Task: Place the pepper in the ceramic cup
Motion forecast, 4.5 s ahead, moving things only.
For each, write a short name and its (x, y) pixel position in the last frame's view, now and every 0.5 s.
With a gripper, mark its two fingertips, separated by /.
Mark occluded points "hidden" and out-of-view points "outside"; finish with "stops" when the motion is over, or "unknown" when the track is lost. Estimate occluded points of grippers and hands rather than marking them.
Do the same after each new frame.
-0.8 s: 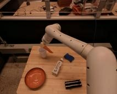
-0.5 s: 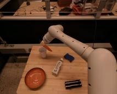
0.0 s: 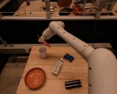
orange pepper: (44, 42) (42, 40) (41, 38) (41, 40) (41, 42) (41, 44) (41, 45) (41, 47) (41, 48) (41, 48)
robot's right gripper: (40, 39)/(40, 39) (38, 36)/(38, 36) (36, 34)/(37, 33) (36, 35)/(37, 34) (38, 38)/(38, 37) (37, 39)/(38, 38) (37, 41)/(37, 40) (37, 43)/(37, 42) (35, 47)/(38, 41) (35, 48)/(38, 39)

